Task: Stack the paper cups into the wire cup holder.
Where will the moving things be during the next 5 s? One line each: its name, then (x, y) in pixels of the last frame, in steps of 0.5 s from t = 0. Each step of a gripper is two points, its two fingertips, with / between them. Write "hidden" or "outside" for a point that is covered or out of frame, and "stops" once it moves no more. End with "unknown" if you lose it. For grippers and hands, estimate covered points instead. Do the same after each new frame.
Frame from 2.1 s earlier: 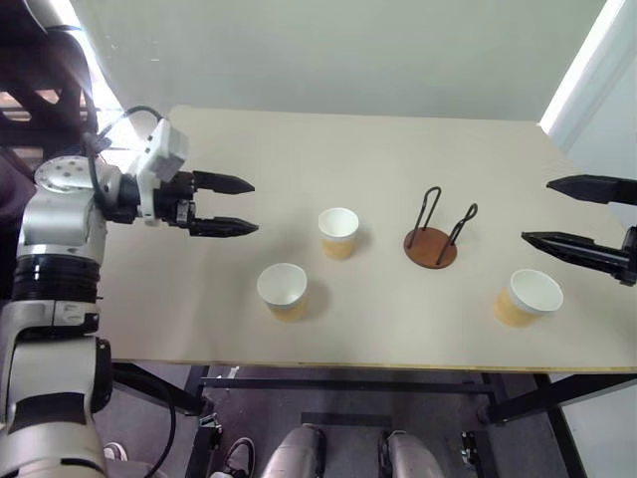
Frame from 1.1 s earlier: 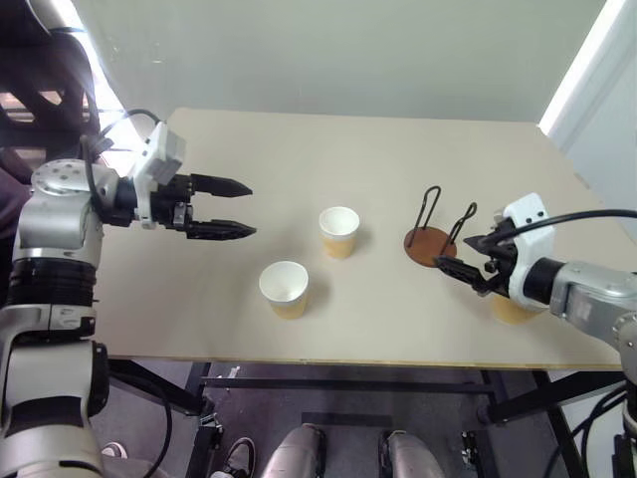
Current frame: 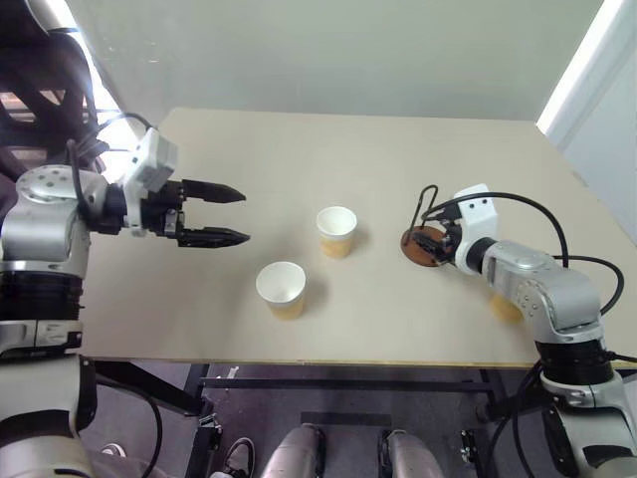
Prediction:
wire cup holder with wooden base: (434, 231) (429, 238) (372, 295) (374, 307) (373, 307) (372, 308) stops
yellow and white paper cup: (527, 298) (527, 298) (527, 298) (527, 298) (527, 298) (527, 298) (527, 298) (524, 297) (519, 296) (492, 281) (402, 222)
left gripper: (246, 198)/(250, 238) (246, 199)/(250, 239) (246, 195)/(250, 236) (246, 195)/(250, 236) (245, 195)/(249, 235) (245, 194)/(249, 234) (244, 193)/(248, 233) (249, 199)/(250, 241) (253, 206)/(251, 249) (251, 210)/(248, 253) (235, 208)/(234, 250)
right gripper: (436, 216)/(411, 235) (423, 235)/(421, 241) (379, 294)/(377, 301) (380, 307)/(378, 315) (420, 296)/(418, 318) (469, 281)/(467, 321) (519, 266)/(517, 324) (518, 282)/(514, 328) (516, 296)/(509, 326) (495, 283)/(483, 298) (412, 227)/(393, 247)

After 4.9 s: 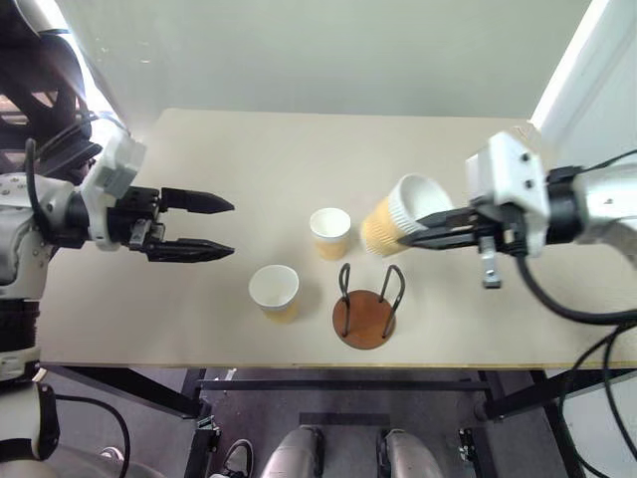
wire cup holder with wooden base: (367, 309) (367, 309) (367, 309) (367, 309) (369, 309) (370, 310) (368, 310) (371, 309) (374, 308) (377, 310) (382, 313)
yellow and white paper cup: (405, 216) (388, 246) (379, 266) (378, 273) (368, 298) (371, 300) (368, 300) (371, 299) (374, 298) (377, 300) (382, 304)
yellow and white paper cup: (274, 294) (274, 294) (274, 294) (274, 294) (274, 294) (274, 294) (274, 294) (276, 296) (277, 298) (323, 263) (397, 214)
left gripper: (235, 208)/(235, 250) (235, 207)/(231, 251) (229, 206)/(225, 251) (230, 210)/(228, 254) (228, 221)/(225, 265) (218, 265)/(210, 312) (258, 273)/(245, 319) (266, 285)/(262, 318) (274, 297)/(278, 318) (319, 263)/(325, 285) (387, 212)/(395, 241)
right gripper: (416, 221)/(396, 241) (397, 251)/(381, 270) (385, 270)/(373, 289) (382, 272)/(374, 293) (389, 250)/(394, 289) (475, 154)/(473, 207) (502, 138)/(504, 202) (507, 146)/(504, 210) (513, 153)/(504, 218) (550, 192)/(534, 254) (600, 257)/(572, 313)

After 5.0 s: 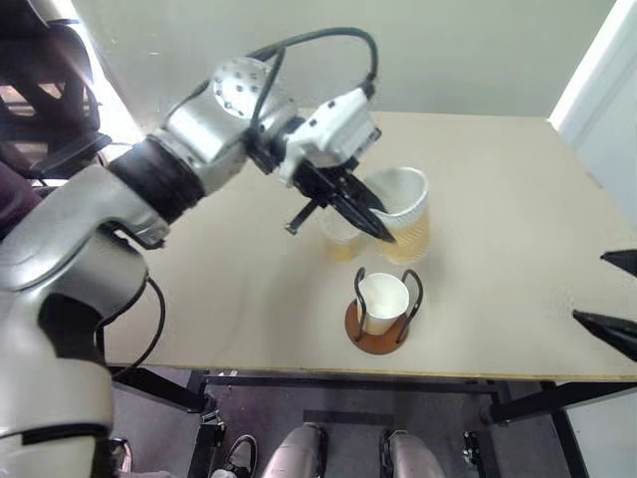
wire cup holder with wooden base: (382, 313) (389, 319) (391, 318) (395, 314) (396, 317) (396, 316) (397, 313) (399, 313) stops
yellow and white paper cup: (382, 304) (389, 309) (391, 306) (395, 304) (396, 307) (396, 307) (397, 307) (400, 307) stops
yellow and white paper cup: (397, 214) (393, 250) (402, 270) (411, 265) (407, 273) (404, 280) (400, 299) (402, 299) stops
yellow and white paper cup: (341, 236) (348, 239) (350, 237) (353, 237) (353, 237) (353, 237) (354, 237) (356, 237) (357, 238) (369, 209) (387, 161)
left gripper: (387, 212)/(395, 241) (384, 256)/(384, 278) (393, 278)/(390, 296) (405, 272)/(402, 291) (400, 276)/(397, 296) (402, 279)/(390, 300) (407, 266)/(368, 299) (364, 219)/(351, 255) (366, 234)/(356, 262) (369, 216)/(373, 232) (383, 163)/(391, 185)
right gripper: (600, 257)/(572, 313) (603, 271)/(569, 329) (612, 291)/(569, 350) (632, 301)/(584, 361) (635, 297)/(590, 359) (635, 296)/(587, 357) (627, 292)/(580, 354) (599, 282)/(559, 344) (607, 279)/(565, 342) (609, 284)/(568, 348) (612, 292)/(572, 356)

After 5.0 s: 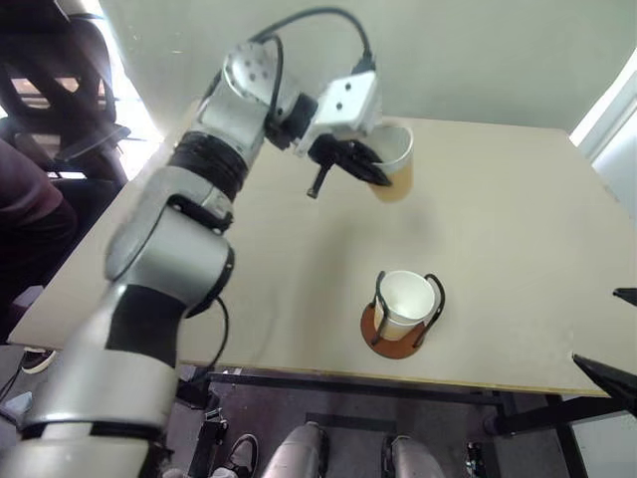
yellow and white paper cup: (387, 161) (421, 228) (418, 260) (419, 265) (416, 260) (409, 279) (412, 285) (408, 306) (401, 303) (399, 299) (395, 297)
left gripper: (383, 163)/(391, 185) (408, 221)/(414, 255) (409, 260)/(408, 285) (409, 264)/(408, 289) (406, 258)/(407, 285) (398, 276)/(397, 302) (405, 282)/(397, 307) (436, 282)/(388, 315) (405, 135)/(381, 197) (279, 179)/(281, 217) (242, 206)/(254, 237)
right gripper: (612, 292)/(572, 356) (627, 300)/(583, 363) (635, 299)/(596, 362) (635, 304)/(603, 369) (635, 304)/(600, 370) (635, 302)/(597, 367) (635, 302)/(601, 367) (635, 306)/(592, 372) (584, 295)/(553, 356) (564, 253)/(540, 298) (550, 236)/(529, 272)

